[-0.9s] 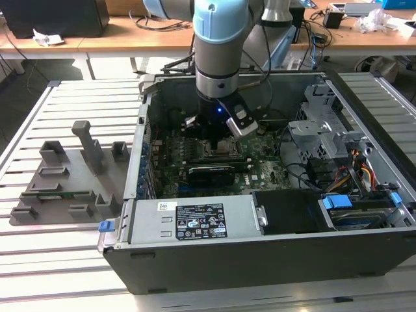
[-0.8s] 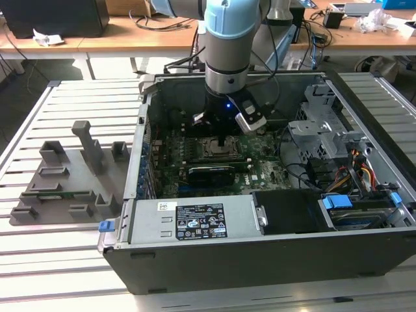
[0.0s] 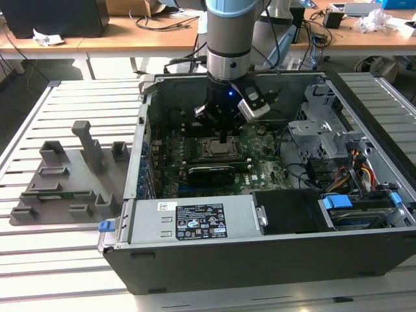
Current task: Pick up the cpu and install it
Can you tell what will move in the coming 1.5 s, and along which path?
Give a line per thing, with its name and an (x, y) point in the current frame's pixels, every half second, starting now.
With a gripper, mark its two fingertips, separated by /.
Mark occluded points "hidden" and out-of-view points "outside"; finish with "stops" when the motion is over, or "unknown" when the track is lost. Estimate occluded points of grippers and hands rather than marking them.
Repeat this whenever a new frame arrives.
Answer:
gripper: (223, 144)/(223, 144) (224, 141)/(223, 141) (224, 136)/(224, 136) (225, 129)/(225, 129)

